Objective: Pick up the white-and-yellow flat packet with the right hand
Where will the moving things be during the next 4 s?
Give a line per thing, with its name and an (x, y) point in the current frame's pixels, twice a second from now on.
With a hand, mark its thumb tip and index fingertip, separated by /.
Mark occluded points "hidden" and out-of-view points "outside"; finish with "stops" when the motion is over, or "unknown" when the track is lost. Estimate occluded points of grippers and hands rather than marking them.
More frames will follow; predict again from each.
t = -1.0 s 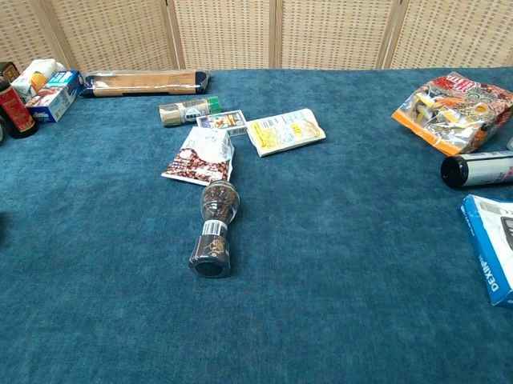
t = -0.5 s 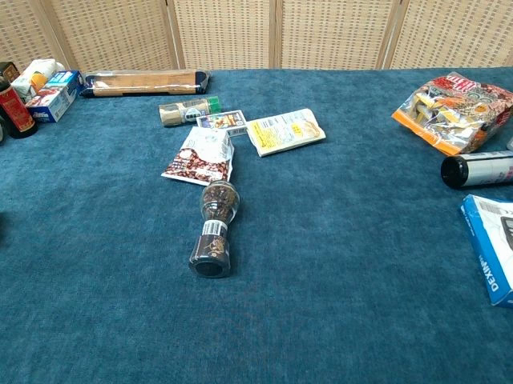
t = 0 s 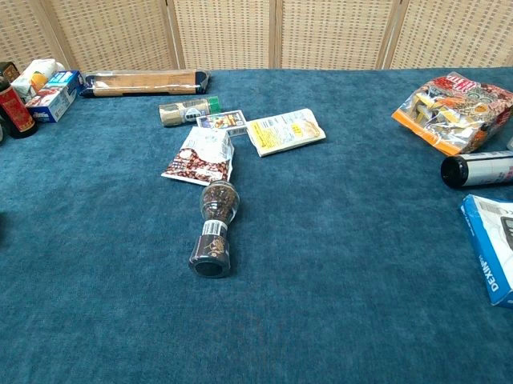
white-and-yellow flat packet: (285, 132) (285, 132) (285, 132) (285, 132) (285, 132) (285, 134) (282, 132) (283, 98) (276, 38)
right robot hand: outside (391, 102)/(358, 24) (323, 112)/(293, 54) (297, 134)/(269, 90) (297, 152)/(270, 114) (298, 155)/(265, 117) (294, 150)/(269, 114) (298, 110)/(273, 70) (293, 46)/(266, 0)

